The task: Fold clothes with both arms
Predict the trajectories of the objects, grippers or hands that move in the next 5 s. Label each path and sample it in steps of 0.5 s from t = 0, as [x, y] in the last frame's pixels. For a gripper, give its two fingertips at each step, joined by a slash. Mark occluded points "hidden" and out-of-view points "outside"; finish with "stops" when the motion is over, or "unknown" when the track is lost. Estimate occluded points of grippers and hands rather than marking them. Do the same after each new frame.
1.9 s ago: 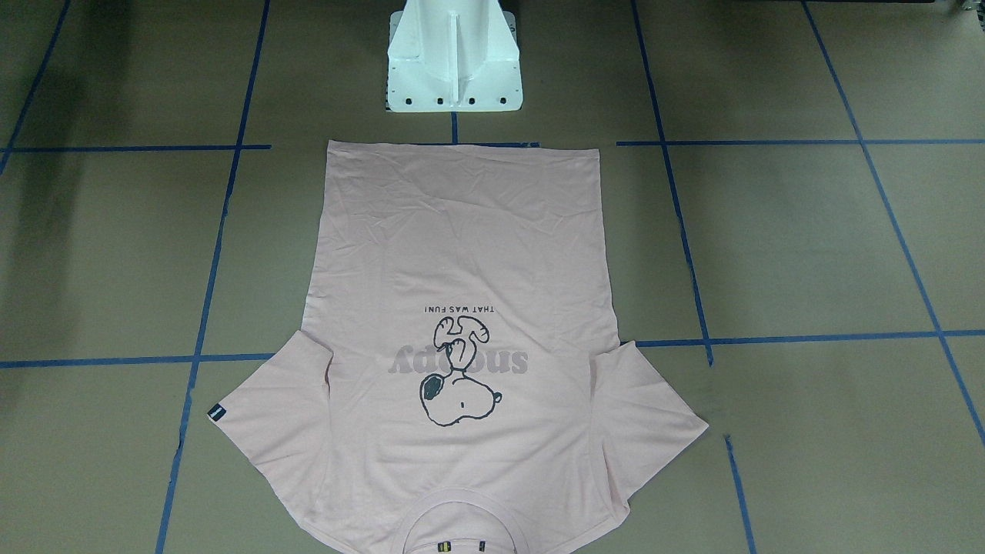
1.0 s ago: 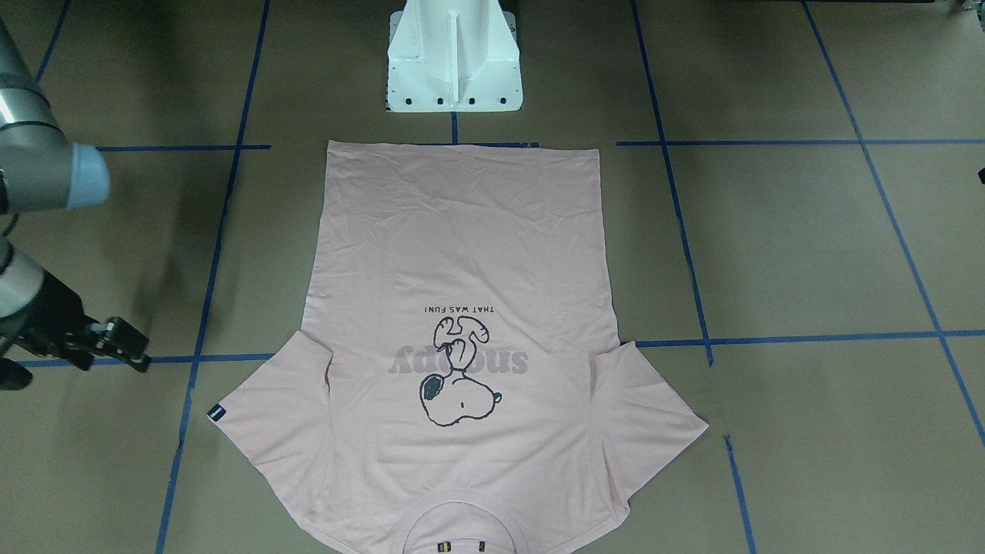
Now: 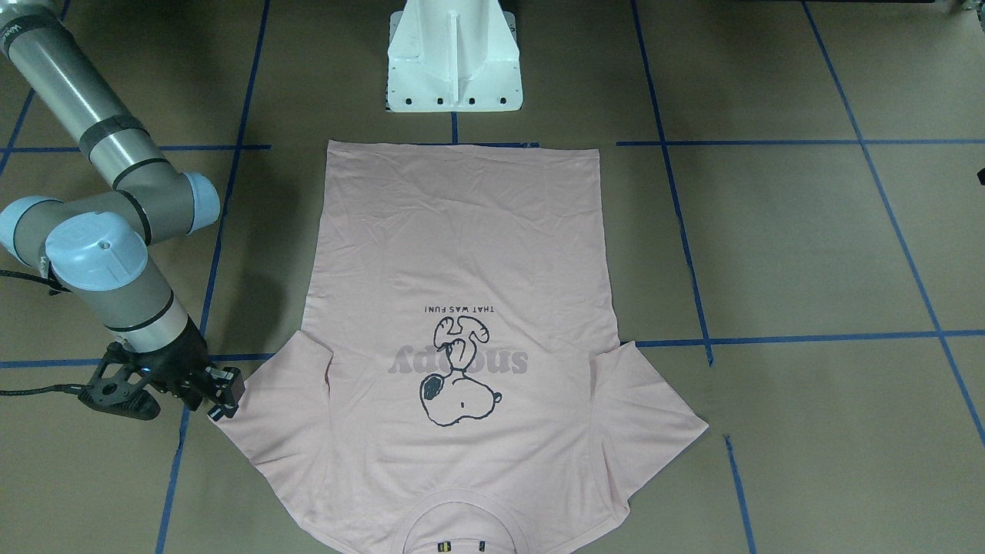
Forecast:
robot's left gripper: outside/[982, 183] outside/[981, 182] outside/[981, 181] outside/[980, 180] outside/[980, 179] outside/[970, 173] [974, 202]/[923, 184] [826, 289]/[771, 280] [728, 386]/[675, 387] [720, 417]/[675, 421] [714, 424]/[684, 427]
robot's right gripper: [234, 417]/[200, 411] [232, 423]/[200, 417] [233, 426]/[207, 421] [236, 428]/[232, 427] [289, 430]/[288, 430] [366, 433]/[352, 430] [392, 421]/[333, 412] [229, 373]/[175, 364] [155, 338]/[104, 332] stops

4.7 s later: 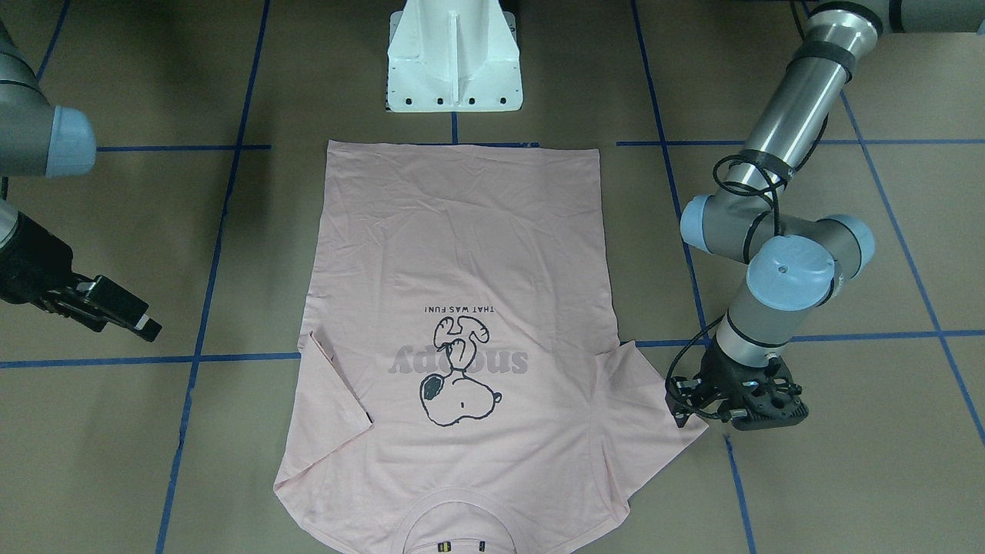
robot's left gripper: [720, 420]/[678, 424] [714, 425]/[685, 428] [681, 425]/[680, 425] [584, 417]/[583, 417] [576, 438]/[564, 438] [567, 409]/[526, 410] [589, 319]/[550, 314] [599, 311]/[561, 306] stops
robot's right gripper: [156, 337]/[106, 330] [157, 337]/[107, 330] [159, 337]/[109, 330] [164, 336]/[113, 330] [176, 336]/[125, 330] [265, 306]/[214, 302] [373, 219]/[331, 214] [381, 159]/[345, 150] [366, 157]/[336, 148] [358, 159]/[329, 149] [351, 159]/[330, 151]

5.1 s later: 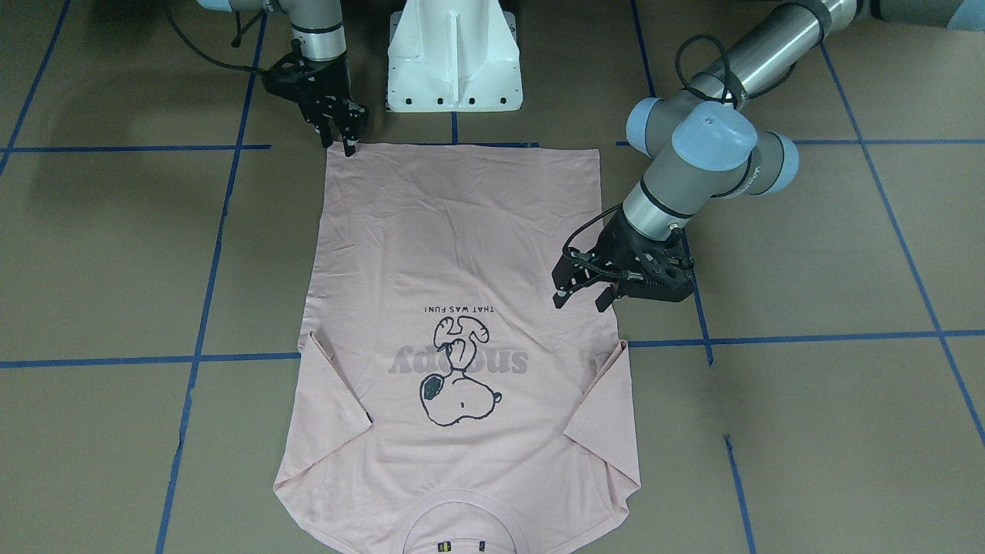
pink Snoopy T-shirt: [460, 359] [460, 359] [460, 359] [460, 359] [460, 359] [460, 359] [460, 359] [460, 359] [460, 359] [460, 359] [452, 336]
robot's left gripper: [595, 310]/[556, 306] [596, 310]/[556, 305] [596, 310]/[556, 305] [595, 310]/[555, 305] [592, 306]/[552, 301] [588, 247]/[551, 244] [596, 174]/[561, 179] [612, 159]/[579, 165] [605, 155]/[575, 161] [598, 158]/[582, 161] [582, 151]/[581, 151]
robot's right gripper: [350, 159]/[328, 151] [347, 154]/[322, 144] [344, 153]/[324, 145] [335, 150]/[333, 150] [336, 147]/[335, 147] [342, 136]/[341, 136] stops

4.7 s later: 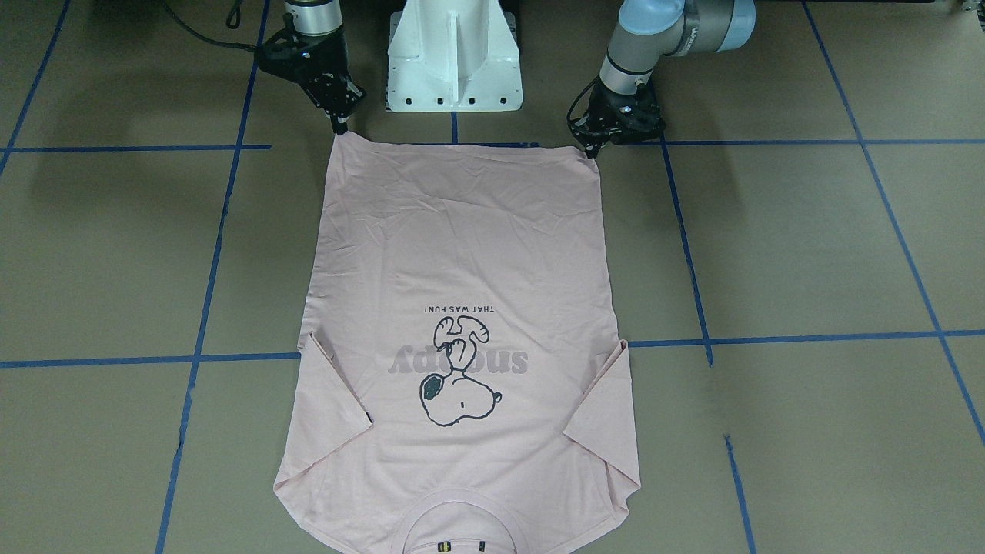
pink Snoopy T-shirt: [460, 359] [448, 324] [437, 293] [438, 297] [440, 318] [442, 359] [442, 367] stops
robot's left gripper: [589, 159]/[587, 159] [574, 139]/[574, 140] [556, 75]/[555, 75] [553, 73]/[552, 73] [583, 153]/[582, 153] [633, 262]/[633, 262] [628, 366]/[628, 366] [628, 417]/[626, 417] [634, 395]/[599, 403] [628, 377]/[594, 383] [627, 375]/[593, 381]
robot's right gripper: [341, 137]/[341, 137] [323, 123]/[323, 123] [292, 86]/[291, 86] [288, 95]/[288, 95] [297, 174]/[296, 174] [259, 274]/[259, 274] [265, 373]/[264, 372] [280, 438]/[278, 437] [314, 416]/[268, 400] [318, 296]/[274, 283] [314, 286]/[283, 274]

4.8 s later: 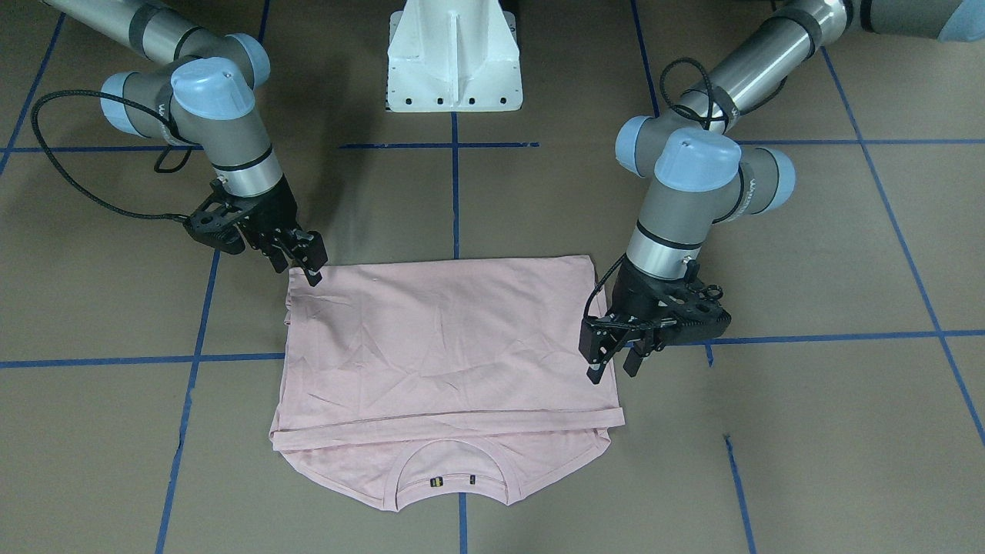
pink Snoopy T-shirt: [443, 374] [443, 374] [443, 374] [429, 334] [411, 285] [394, 229] [394, 229] [394, 229] [396, 230] [400, 232] [404, 235]
robot's left gripper: [627, 375]/[593, 381] [627, 375]/[593, 381] [626, 375]/[592, 381] [624, 373]/[590, 379] [607, 358]/[573, 363] [574, 322]/[541, 326] [561, 270]/[531, 274] [553, 234]/[522, 243] [562, 223]/[530, 236] [564, 221]/[537, 232] [559, 232]/[558, 233]
robot's right gripper: [319, 285]/[283, 272] [309, 287]/[280, 274] [307, 285]/[287, 276] [302, 272]/[302, 271] [313, 184]/[312, 184] [342, 73]/[341, 73] [343, 81]/[311, 73] [328, 123]/[292, 113] [337, 150]/[301, 140] stops

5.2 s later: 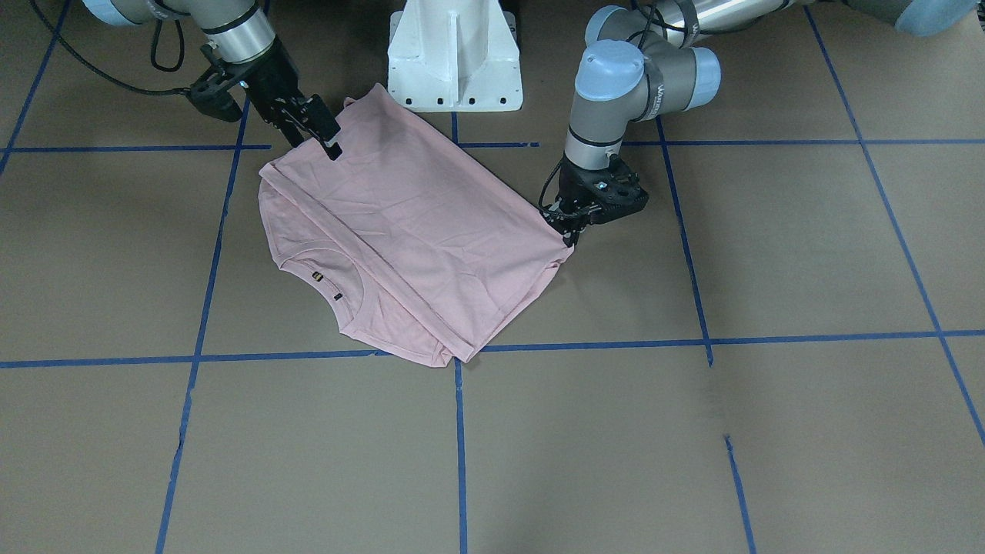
pink Snoopy T-shirt: [406, 235] [433, 270] [459, 305] [486, 339] [486, 340] [486, 340] [486, 340] [486, 340] [485, 337] [480, 329] [479, 328]
robot's left gripper: [569, 246]/[568, 247] [586, 337]/[585, 338] [601, 449]/[599, 450] [637, 415]/[606, 424] [644, 395]/[613, 404] [638, 391]/[608, 400] [637, 390]/[607, 399] [636, 390]/[606, 398] [627, 363]/[599, 371] [581, 233]/[557, 240] [573, 196]/[548, 204]
robot's right gripper: [337, 159]/[301, 149] [337, 160]/[301, 149] [350, 158]/[314, 149] [412, 187]/[374, 175] [447, 217]/[413, 202] [429, 223]/[399, 207] [422, 222]/[398, 209] [415, 217]/[410, 215] [413, 208]/[412, 208] [402, 197]/[401, 197] [403, 196]/[402, 195]

